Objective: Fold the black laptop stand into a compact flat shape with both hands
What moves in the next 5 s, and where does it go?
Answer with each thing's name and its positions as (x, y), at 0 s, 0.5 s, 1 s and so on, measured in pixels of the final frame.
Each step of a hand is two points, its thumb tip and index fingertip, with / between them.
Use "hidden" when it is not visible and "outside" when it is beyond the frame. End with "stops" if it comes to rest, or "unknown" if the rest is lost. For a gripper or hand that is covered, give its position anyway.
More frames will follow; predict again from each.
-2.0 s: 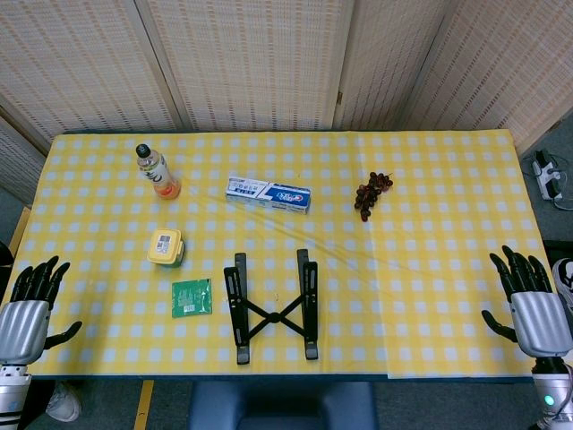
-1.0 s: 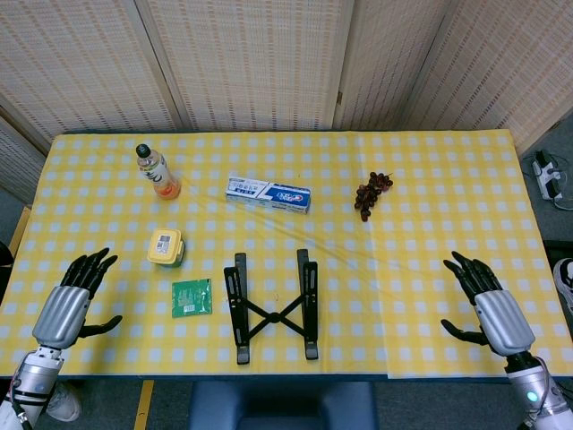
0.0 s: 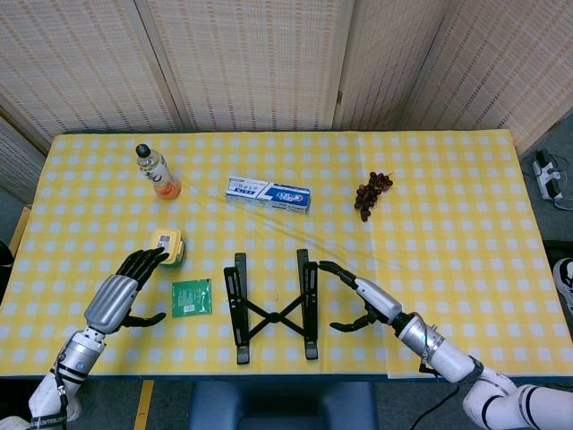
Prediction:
black laptop stand: (272, 306) (272, 306) (269, 308) (269, 315) stops
left robot hand: (165, 314)/(168, 254) (191, 328)/(200, 267) (192, 330)/(201, 270) (197, 345)/(210, 286) (205, 348)/(221, 291) (198, 341)/(211, 285) (197, 341)/(211, 286) (202, 344)/(216, 288) (221, 357)/(241, 301) (232, 359)/(253, 303) (231, 346)/(248, 293)
right robot hand: (330, 324)/(318, 266) (310, 307)/(302, 258) (296, 305)/(278, 249) (305, 345)/(276, 285) (316, 367)/(284, 306) (312, 365)/(283, 308) (313, 362)/(286, 310) (316, 364)/(290, 311) (316, 367)/(289, 307) (315, 371)/(287, 308) (316, 380)/(284, 317)

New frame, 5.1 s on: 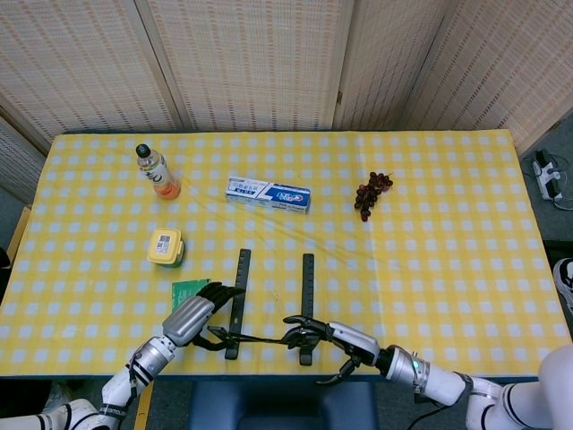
left robot hand: (230, 343)/(245, 290) (232, 335)/(247, 283) (228, 340)/(241, 296) (229, 340)/(241, 300) (230, 339)/(241, 304) (230, 341)/(241, 307) (230, 345)/(243, 311) (229, 343)/(244, 317) (225, 346)/(242, 313) stops

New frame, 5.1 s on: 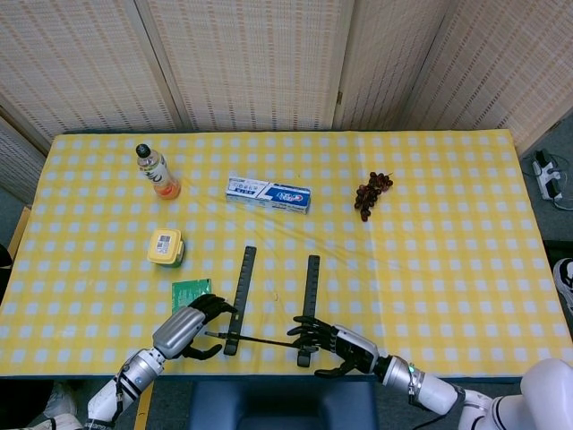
left robot hand: (220, 346)/(238, 312) (215, 339)/(232, 300) (205, 327)/(218, 285) (197, 316)/(208, 272) (206, 307)/(223, 265) (225, 285)/(249, 245) (232, 277)/(261, 237) (236, 275)/(265, 236) (239, 276)/(267, 236) (240, 276)/(266, 236) (243, 280)/(268, 238)
right robot hand: (315, 373)/(294, 318) (304, 370)/(285, 306) (303, 340)/(295, 274) (312, 305)/(317, 237) (343, 288)/(359, 220) (334, 311)/(341, 255) (323, 317)/(330, 274) (322, 321)/(328, 280) (322, 324)/(324, 284) (317, 326)/(319, 287) (306, 324)/(307, 285)

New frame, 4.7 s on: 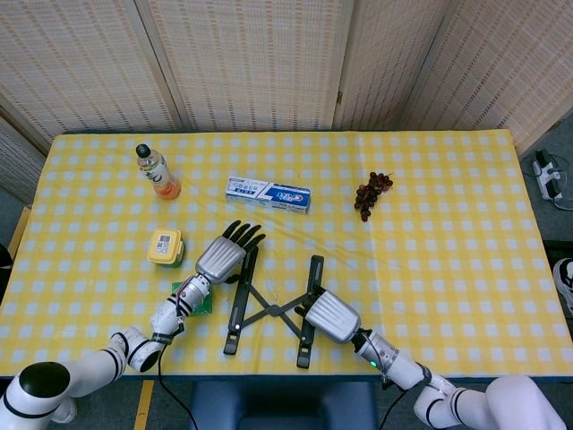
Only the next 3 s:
left robot hand: (240, 277)/(265, 236) (245, 281)/(269, 240) (252, 286)/(276, 242) (233, 276)/(253, 228) (221, 271)/(236, 220) (214, 269)/(227, 217) (211, 268)/(223, 216)
right robot hand: (314, 326)/(316, 288) (301, 323)/(301, 284) (292, 322)/(292, 283) (286, 328)/(276, 289) (284, 331)/(261, 291) (282, 330)/(254, 290) (278, 328)/(247, 286)

